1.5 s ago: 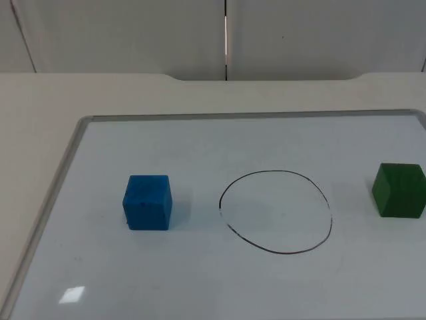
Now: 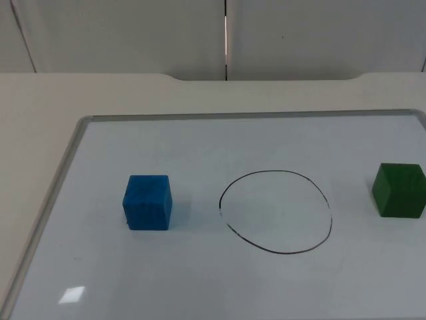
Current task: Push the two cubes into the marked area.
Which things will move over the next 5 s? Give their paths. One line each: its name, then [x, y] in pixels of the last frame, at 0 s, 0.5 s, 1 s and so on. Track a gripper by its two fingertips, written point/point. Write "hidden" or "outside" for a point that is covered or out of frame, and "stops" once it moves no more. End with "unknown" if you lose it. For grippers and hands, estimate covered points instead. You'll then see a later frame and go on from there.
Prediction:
blue cube: [148, 202] [148, 202] [148, 202] [148, 202] [148, 202] [148, 202] [148, 202] [148, 202] [155, 202] [161, 202] [167, 202]
left gripper: outside outside [5, 85]/[43, 131] [33, 104]/[55, 147] [70, 130]/[73, 166] [100, 152]/[89, 183] [130, 174]/[104, 199] [142, 181]/[114, 207] [159, 187]/[130, 211] [167, 188]/[138, 212] [172, 187]/[143, 213]

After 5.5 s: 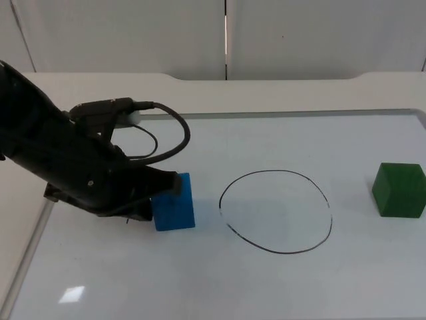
blue cube: [172, 201] [183, 200] [191, 199] [201, 200] [207, 201] [214, 202] [217, 203] [220, 203] [243, 203] [245, 202] [248, 201]
left gripper: [178, 187]/[149, 213] [191, 189]/[160, 210] [199, 183]/[168, 205] [211, 180]/[178, 200] [215, 182]/[183, 201] [222, 185]/[189, 203] [224, 186]/[192, 205] [228, 199]/[196, 217] [251, 197]/[218, 216] [254, 193]/[220, 211] [257, 186]/[223, 205]

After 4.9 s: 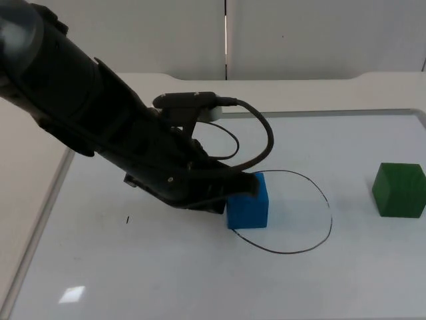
blue cube: [247, 201] [254, 201] [260, 201] [266, 201] stops
left gripper: [256, 189]/[222, 207] [263, 177]/[230, 193] [270, 164]/[238, 179] [276, 155]/[245, 168] outside outside outside outside outside outside outside

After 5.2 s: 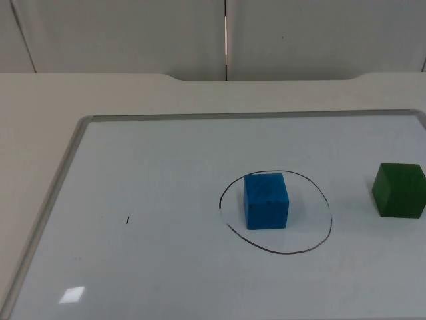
green cube: [400, 190] [400, 190] [400, 190] [400, 190] [400, 190] [400, 190] [400, 190] [400, 190] [400, 190] [387, 191] [378, 192]
right gripper: outside outside outside outside outside [419, 152]/[425, 180] [408, 149]/[425, 177] [401, 149]/[425, 176] [397, 149]/[425, 177] [378, 156]/[413, 187] [365, 157]/[403, 187]

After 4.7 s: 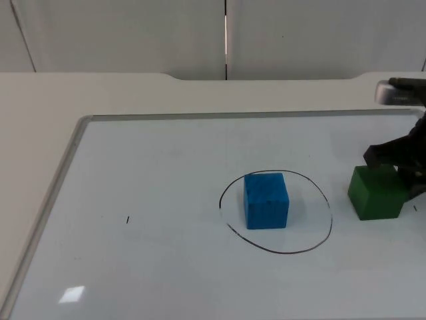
green cube: [379, 192] [377, 192] [365, 193] [349, 197] [344, 199] [335, 201] [330, 203] [314, 205] [305, 205] stops
right gripper: [368, 161]/[405, 193] [363, 154]/[402, 183] [352, 157]/[391, 186] [335, 163]/[375, 191] [332, 166]/[372, 196] [323, 168]/[362, 202] [320, 175]/[357, 210] [304, 174]/[341, 209] [295, 167]/[331, 205] [319, 135]/[345, 157] outside

